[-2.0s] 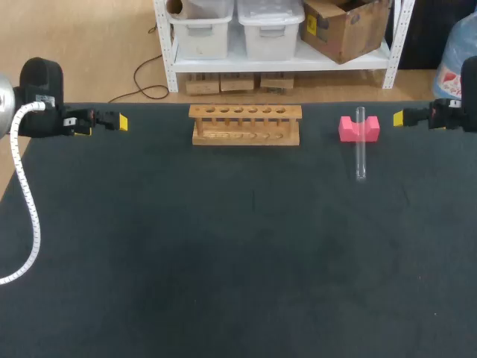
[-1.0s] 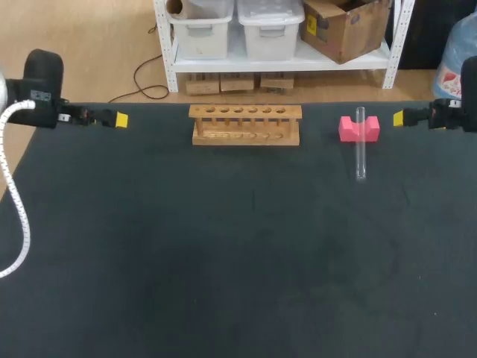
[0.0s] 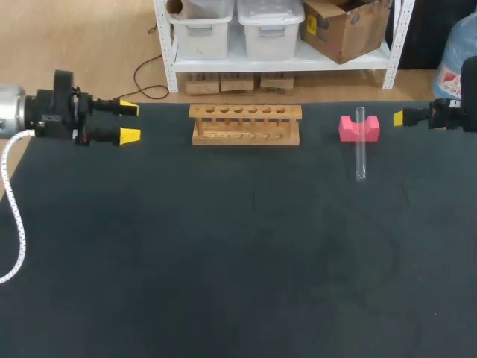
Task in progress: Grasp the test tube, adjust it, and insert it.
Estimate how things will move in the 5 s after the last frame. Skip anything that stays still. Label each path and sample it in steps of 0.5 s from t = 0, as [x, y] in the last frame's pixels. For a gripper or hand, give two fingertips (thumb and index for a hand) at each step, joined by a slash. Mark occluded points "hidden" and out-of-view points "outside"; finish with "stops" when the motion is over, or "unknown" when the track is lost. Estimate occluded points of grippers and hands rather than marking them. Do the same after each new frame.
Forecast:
left gripper: [140, 135]/[139, 110] [154, 129]/[150, 104] [158, 128]/[153, 103] stops
right gripper: [394, 120]/[430, 125] [394, 120]/[430, 125] [394, 120]/[430, 125] [390, 121]/[426, 124] [380, 122]/[416, 122] [365, 129]/[402, 126] [353, 138]/[387, 134] [346, 146]/[380, 142] [343, 149]/[376, 145] stops

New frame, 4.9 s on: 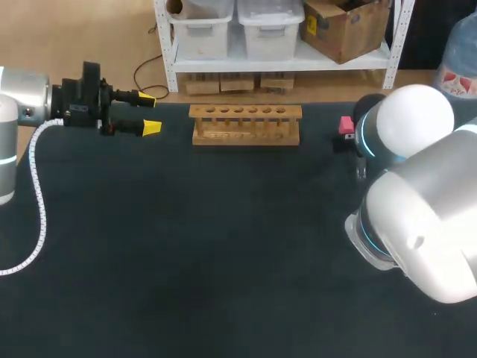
clear glass test tube: [361, 144] [361, 144] [361, 144] [362, 143] [363, 142] [364, 141] [363, 139] [358, 141] [337, 141] [302, 131] [291, 127]
right gripper: [343, 146]/[375, 145] [349, 146]/[371, 145] [355, 145]/[367, 145] [357, 144]/[367, 144] [358, 144]/[368, 143] [360, 142]/[370, 141] [358, 140]/[369, 140] [353, 142]/[363, 141] [332, 143]/[342, 142] [297, 132]/[307, 131] [285, 129]/[296, 128]

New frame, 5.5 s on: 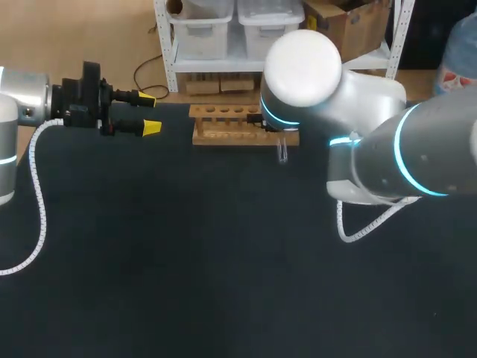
clear glass test tube: [279, 123] [278, 131] [279, 132] [284, 127] [290, 123] [292, 121] [294, 114] [293, 115] [289, 117] [285, 119] [278, 121]
right gripper: [274, 125]/[285, 125] [273, 129]/[283, 128] [274, 130]/[284, 129] [278, 125]/[289, 125] [285, 122]/[295, 122] [287, 122]/[298, 122] [288, 122]/[298, 122] [287, 122]/[297, 122] [283, 124]/[294, 124] [280, 126]/[290, 126] [272, 127]/[283, 127]
human hand: outside outside outside outside [381, 78]/[372, 91] [287, 122]/[266, 133] [305, 127]/[289, 135] [350, 134]/[332, 148] outside outside outside

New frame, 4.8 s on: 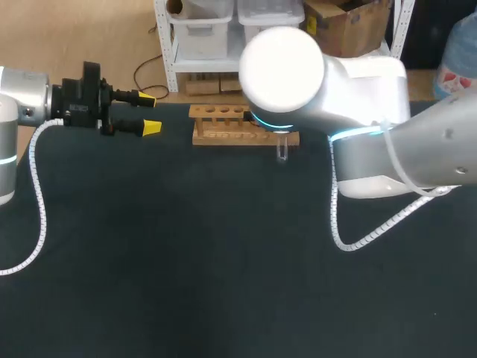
clear glass test tube: [282, 120] [273, 121] [270, 124] [270, 130] [271, 132] [267, 127] [270, 124] [270, 126] [270, 124] [271, 122] [271, 119]
right gripper: [277, 127]/[288, 127] [268, 127]/[278, 127] [265, 127]/[275, 127] [265, 129]/[275, 129] [266, 130]/[276, 130] [262, 125]/[273, 126] [264, 122]/[275, 123] [265, 125]/[275, 125] stops

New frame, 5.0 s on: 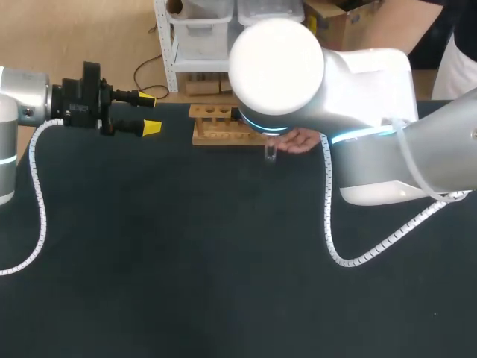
clear glass test tube: [271, 119] [271, 119] [271, 121] [270, 121] [270, 120] [270, 121] [268, 126] [269, 132] [270, 134] [271, 134] [272, 130]

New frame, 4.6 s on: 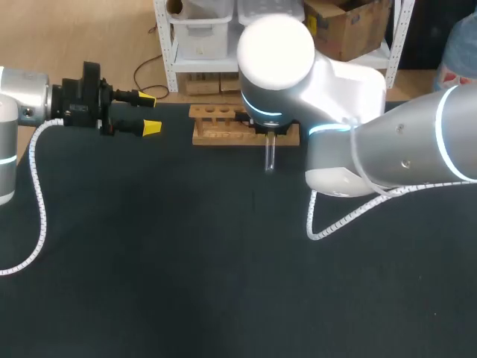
clear glass test tube: [271, 133] [272, 129] [274, 127] [277, 129] [278, 130] [278, 126] [279, 103] [280, 80] [279, 62] [278, 53] [281, 48]
right gripper: [265, 131]/[276, 131] [267, 127]/[277, 128] [269, 125]/[279, 125] [272, 127]/[283, 128] [273, 128]/[283, 129] [273, 125]/[283, 125] [273, 106]/[283, 108] [273, 88]/[283, 90] [272, 73]/[282, 75] [271, 64]/[281, 65] [274, 60]/[285, 61]

